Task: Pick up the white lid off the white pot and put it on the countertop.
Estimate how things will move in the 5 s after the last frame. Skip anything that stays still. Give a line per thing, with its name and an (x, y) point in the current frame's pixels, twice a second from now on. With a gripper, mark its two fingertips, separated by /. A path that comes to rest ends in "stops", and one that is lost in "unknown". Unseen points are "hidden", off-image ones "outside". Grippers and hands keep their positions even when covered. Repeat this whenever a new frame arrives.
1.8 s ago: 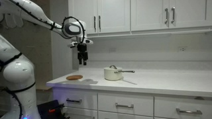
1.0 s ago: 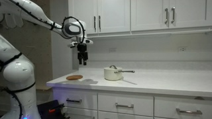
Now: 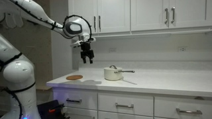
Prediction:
gripper: (92, 63)/(86, 63) (96, 62)/(87, 63) (99, 60)/(89, 60) (102, 59)/(93, 60) (107, 60)/(100, 61) (113, 61)/(107, 62) (116, 62)/(110, 63) (115, 65)/(109, 65) (115, 66)/(109, 66) (114, 68)/(110, 68) (113, 68)/(112, 68)

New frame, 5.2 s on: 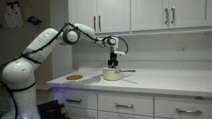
white pot lid: (112, 68) (112, 68) (113, 64) (113, 62) (112, 60) (109, 57) (104, 57) (96, 59) (87, 61) (79, 65) (72, 68)
gripper: (113, 69)/(112, 69) (113, 69)/(113, 69) (113, 66)/(113, 66) (113, 63)/(113, 63) (112, 61)/(112, 61) (110, 58)/(110, 58) (104, 58)/(104, 58) (96, 60)/(96, 60) (87, 63)/(87, 63) (79, 66)/(79, 66) (73, 69)/(73, 69)

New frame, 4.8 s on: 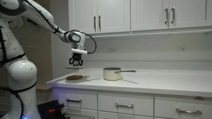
white pot lid: (75, 67) (69, 69) (66, 72) (64, 72) (63, 71) (68, 72) (72, 73) (76, 74) (76, 75) stops
gripper: (75, 68)/(75, 68) (70, 71)/(70, 71) (67, 73)/(67, 73) (65, 73)/(65, 73) (64, 72)/(64, 72) (68, 73)/(68, 73) (73, 74)/(73, 74) (76, 74)/(76, 74) (76, 75)/(76, 75) (77, 75)/(77, 75) (79, 73)/(75, 73)

